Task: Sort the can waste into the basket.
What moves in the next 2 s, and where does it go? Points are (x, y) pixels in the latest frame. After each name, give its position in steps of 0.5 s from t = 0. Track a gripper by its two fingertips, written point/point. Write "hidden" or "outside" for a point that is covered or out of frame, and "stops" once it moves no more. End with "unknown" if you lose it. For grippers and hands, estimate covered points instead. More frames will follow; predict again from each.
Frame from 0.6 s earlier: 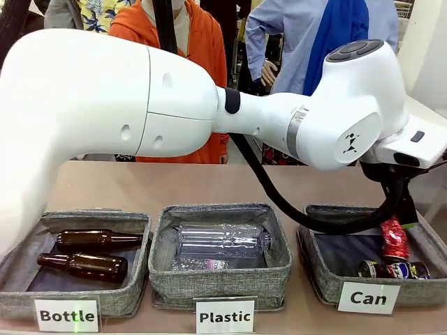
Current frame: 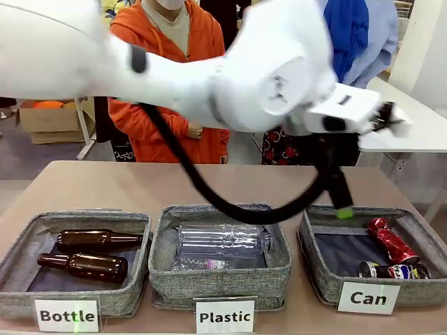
robot's left gripper: (342, 212)/(329, 182) (213, 164)/(201, 154) (97, 165)/(90, 183) (91, 160)/(85, 180) (92, 160)/(86, 180)
robot's right gripper: outside (380, 162)/(385, 142) (321, 153)/(323, 124) (321, 157)/(322, 129) (321, 156)/(322, 127)

